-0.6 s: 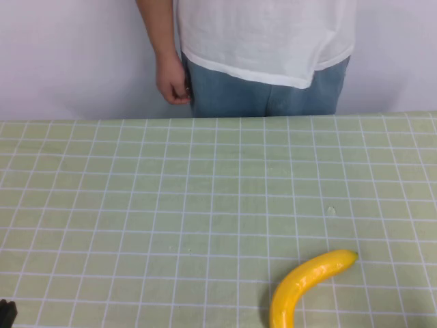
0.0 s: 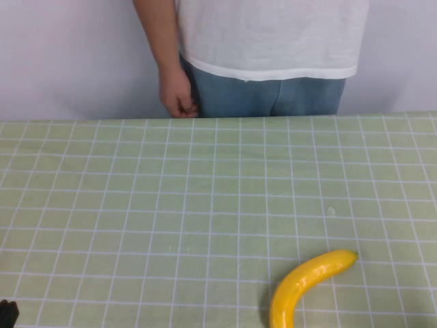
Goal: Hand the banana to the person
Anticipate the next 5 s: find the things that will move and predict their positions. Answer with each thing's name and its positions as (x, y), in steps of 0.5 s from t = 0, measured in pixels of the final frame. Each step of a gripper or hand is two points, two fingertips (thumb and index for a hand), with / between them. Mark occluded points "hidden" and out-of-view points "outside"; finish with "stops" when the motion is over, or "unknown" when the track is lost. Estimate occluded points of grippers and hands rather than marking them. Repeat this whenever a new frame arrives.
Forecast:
yellow banana: (302, 282) (302, 282) (302, 282) (302, 282) (302, 282) (302, 282) (302, 282) (302, 282) (292, 274) (280, 207) (238, 115)
hand on the left: (190, 111)/(196, 115) (191, 112)/(197, 115) (191, 113)/(197, 116) (192, 113)/(198, 117) (192, 114)/(196, 117) (192, 114)/(195, 118) (192, 114)/(194, 118) (195, 114)/(196, 118) (216, 100)/(230, 106) (170, 113)/(221, 188) (185, 94)/(242, 180)
hand on the right: outside outside outside (359, 62)/(363, 79) (352, 69)/(355, 83) (344, 76)/(346, 87) (338, 82)/(340, 90) (339, 82)/(341, 92) (339, 83)/(340, 93) (339, 82)/(341, 91) outside
robot's right gripper: outside outside outside outside outside (395, 225)/(395, 225) (333, 281)/(327, 241) (330, 277)/(318, 241) (327, 257)/(327, 257) (322, 183)/(322, 183) (285, 98)/(285, 98)

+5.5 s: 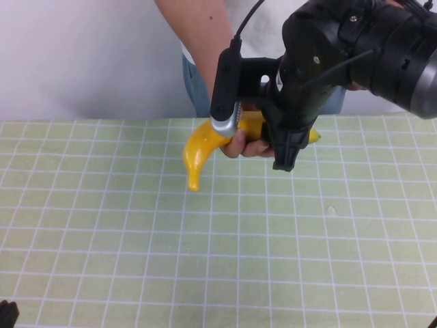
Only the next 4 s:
yellow banana: (240, 133) (238, 133) (235, 130) (230, 130) (227, 135) (225, 136) stops
hand on the left: (240, 113)/(234, 137) (239, 119)/(236, 132) (234, 115)/(235, 127) (229, 113)/(229, 125) (225, 122)/(225, 131) (220, 129)/(220, 134) (220, 130)/(221, 134) stops
robot's right gripper: (281, 112)/(281, 109) (279, 104)/(279, 103) (276, 100)/(276, 100) (271, 102)/(297, 46) (402, 39)/(402, 39) (431, 27)/(431, 27) outside outside outside

